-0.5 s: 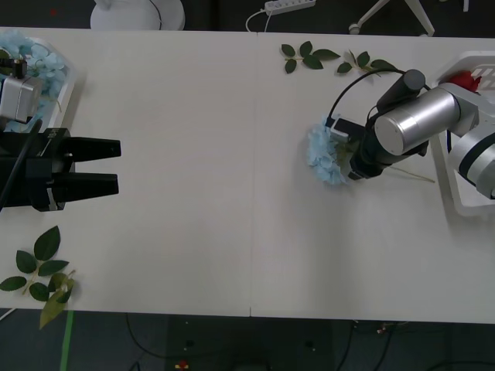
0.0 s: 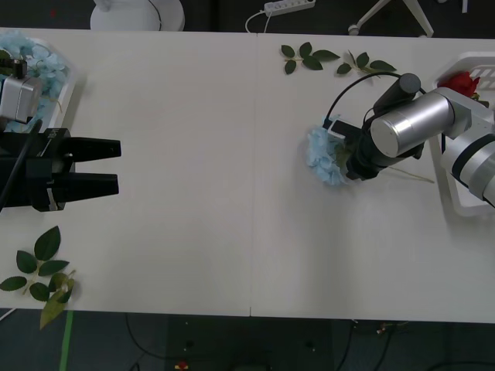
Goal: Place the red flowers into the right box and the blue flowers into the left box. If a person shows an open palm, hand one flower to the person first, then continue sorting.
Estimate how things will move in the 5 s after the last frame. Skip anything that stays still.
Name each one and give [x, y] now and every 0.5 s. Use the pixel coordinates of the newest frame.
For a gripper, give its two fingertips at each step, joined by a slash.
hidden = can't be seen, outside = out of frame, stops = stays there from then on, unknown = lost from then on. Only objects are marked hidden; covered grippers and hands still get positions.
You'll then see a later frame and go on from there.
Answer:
blue flower with stem: [350, 155] [339, 133] [328, 112] [295, 44] [240, 25] [164, 27] [149, 23] [149, 23] [151, 23] [152, 21] [126, 19]
robot's left gripper: [115, 182]/[119, 150] [115, 182]/[119, 150] [115, 182]/[119, 150] [115, 183]/[119, 151] [115, 183]/[119, 151] [115, 183]/[119, 151] [120, 197]/[127, 177] [116, 138]/[114, 129] [171, 114]/[161, 109] [198, 97]/[189, 96] [193, 96]/[193, 96]
robot's right gripper: [350, 174]/[367, 146] [348, 160]/[350, 158] [342, 156]/[343, 155] [295, 58]/[295, 57] [229, 26]/[230, 26] [144, 2]/[145, 2] outside outside outside outside outside

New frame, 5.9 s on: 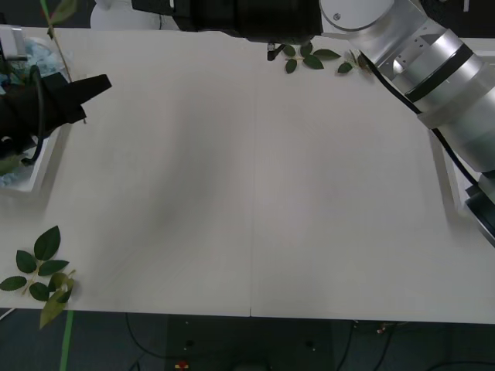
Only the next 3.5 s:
blue flower with stem: [48, 17] hidden hidden hidden hidden [19, 99] stops
robot's left gripper: [107, 79]/[106, 79] [17, 93]/[17, 93] outside outside outside outside [71, 145]/[57, 119] [80, 150]/[72, 116]
robot's right gripper: outside [240, 71]/[260, 35] [335, 106]/[334, 56] [344, 118]/[341, 66] [345, 115]/[343, 63] stops

